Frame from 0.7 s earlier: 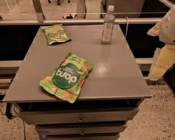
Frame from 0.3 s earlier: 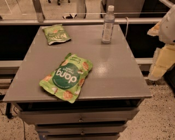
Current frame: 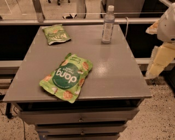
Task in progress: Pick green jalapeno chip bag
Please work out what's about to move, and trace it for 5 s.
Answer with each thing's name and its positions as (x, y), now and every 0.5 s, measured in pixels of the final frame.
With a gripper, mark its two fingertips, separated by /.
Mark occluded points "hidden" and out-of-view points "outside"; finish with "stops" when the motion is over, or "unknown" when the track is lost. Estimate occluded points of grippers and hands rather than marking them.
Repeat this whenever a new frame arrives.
robot gripper with yellow fingers: (149, 77)/(146, 32) (118, 67)/(119, 29) (86, 60)/(92, 28) (86, 59)/(93, 27) (82, 56)/(92, 27) (71, 49)/(84, 25) (63, 43)/(76, 23) (57, 40)/(70, 23) (53, 40)/(67, 25) (53, 41)/(64, 27) (55, 39)/(62, 30)

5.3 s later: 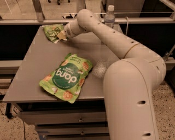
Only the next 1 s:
green Kettle jalapeno chip bag: (55, 33) (55, 30) (58, 24)
robot gripper with yellow fingers: (57, 36)/(60, 33) (61, 29)/(63, 26) (64, 22)/(66, 18)

